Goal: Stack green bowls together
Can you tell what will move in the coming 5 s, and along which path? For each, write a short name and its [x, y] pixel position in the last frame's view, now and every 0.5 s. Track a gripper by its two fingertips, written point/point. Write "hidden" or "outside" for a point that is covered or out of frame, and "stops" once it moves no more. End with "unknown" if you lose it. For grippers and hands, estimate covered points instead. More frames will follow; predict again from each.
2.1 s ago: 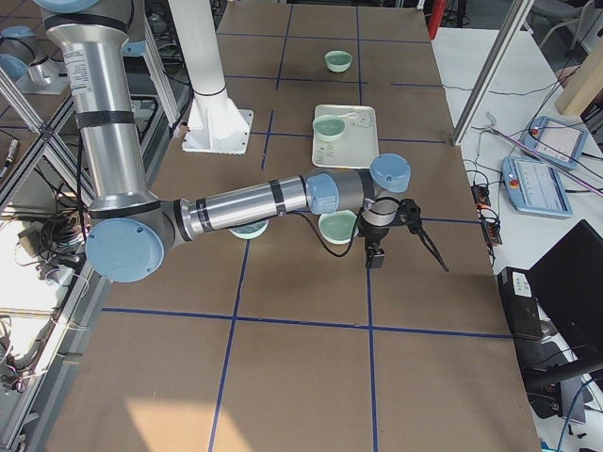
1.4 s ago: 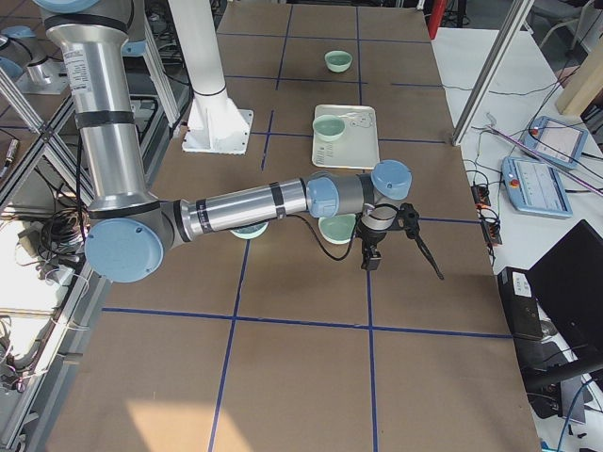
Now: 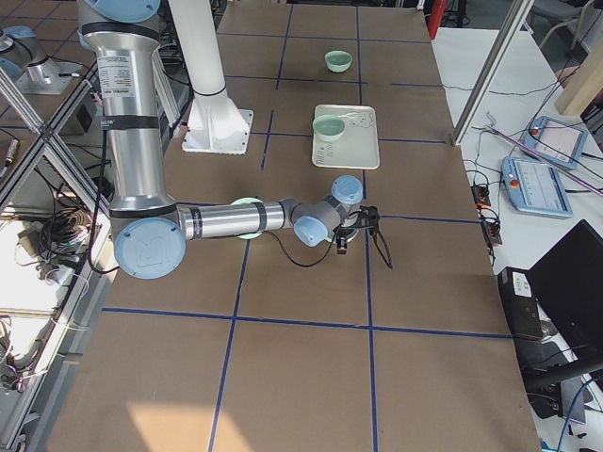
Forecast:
light green bowl: [338, 227] hidden hidden hidden hidden [329, 123] stops
robot's left gripper: outside outside outside outside outside outside [345, 4]/[339, 8] [344, 34]/[342, 41] [342, 46]/[340, 54] [338, 54]/[337, 59] [344, 59]/[344, 59]
robot's right gripper: [340, 231]/[340, 252] [342, 232]/[342, 234] [347, 168]/[347, 169] [333, 128]/[332, 129] [327, 127]/[326, 128] [329, 127]/[326, 134] [346, 119]/[336, 138] [363, 148]/[353, 169] [362, 160]/[353, 182] stops

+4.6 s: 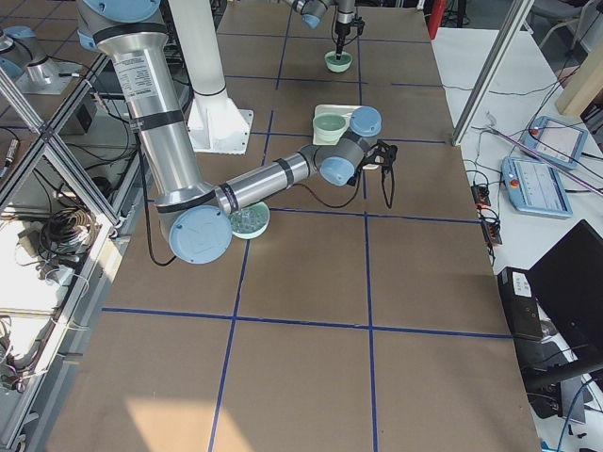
light green bowl: [338, 61] [344, 74] [345, 88] [334, 105] [331, 113] [331, 117] [330, 121] stops
robot's left gripper: [338, 55]/[337, 59] [346, 60]/[346, 60] [336, 89]/[337, 89] [327, 106]/[327, 106] [327, 106]/[327, 106] [328, 106]/[328, 107] [325, 105]/[328, 109] [336, 79]/[338, 84] [352, 34]/[348, 40] outside/[350, 6] outside
robot's right gripper: [362, 159]/[353, 182] [362, 159]/[353, 182] [365, 162]/[356, 184] [366, 162]/[357, 185] [366, 162]/[357, 185] [366, 163]/[357, 185] [367, 163]/[357, 185] [374, 171]/[365, 195] [385, 217]/[383, 245] [389, 253]/[391, 283] [388, 265]/[394, 297]

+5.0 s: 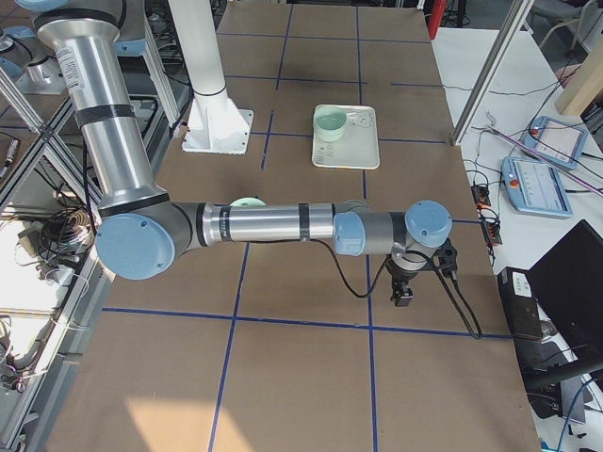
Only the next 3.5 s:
robot's left gripper: outside outside outside/[342, 1] outside/[341, 4] outside outside outside outside
robot's right gripper: [388, 265]/[394, 297] [381, 254]/[388, 285] [376, 248]/[383, 279] [375, 249]/[381, 280] [375, 250]/[381, 281] [374, 248]/[380, 279] [374, 248]/[380, 279] [363, 271]/[367, 303]

